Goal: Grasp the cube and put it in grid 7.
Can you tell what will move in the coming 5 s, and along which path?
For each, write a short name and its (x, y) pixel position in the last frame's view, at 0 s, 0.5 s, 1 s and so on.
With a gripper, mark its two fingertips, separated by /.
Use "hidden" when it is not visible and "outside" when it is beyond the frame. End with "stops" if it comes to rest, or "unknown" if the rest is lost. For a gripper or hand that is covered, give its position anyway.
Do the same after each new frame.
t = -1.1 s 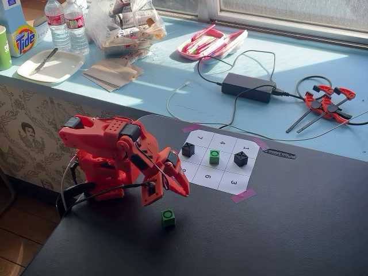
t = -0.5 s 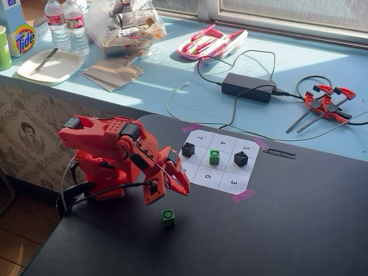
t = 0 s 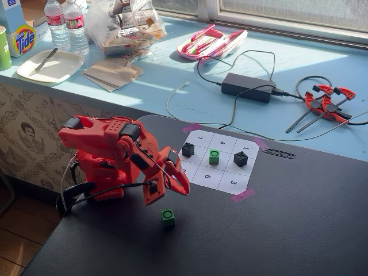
green cube with circle mark: (168, 218) (168, 218) (168, 218) (168, 218) hidden hidden (190, 186) (202, 120) (205, 128) (202, 132) (200, 134)
red robot gripper: (187, 195)/(189, 193) (179, 198)/(182, 197) (172, 201)/(182, 198) (164, 204)/(182, 200) (163, 215)/(183, 210) (163, 220)/(175, 216) (184, 191)/(195, 183) (200, 126)/(204, 117) (203, 135)/(205, 126) (200, 137)/(203, 129) (207, 133)/(211, 125)

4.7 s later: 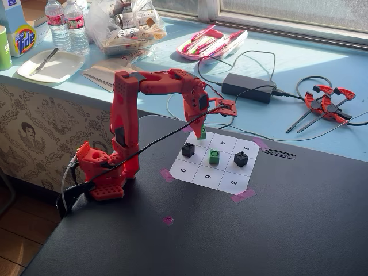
red robot gripper: (198, 137)/(202, 129) (212, 131)/(217, 122) (226, 124)/(232, 115) (202, 178)/(205, 174) (186, 200)/(188, 197) (174, 203)/(177, 201) stops

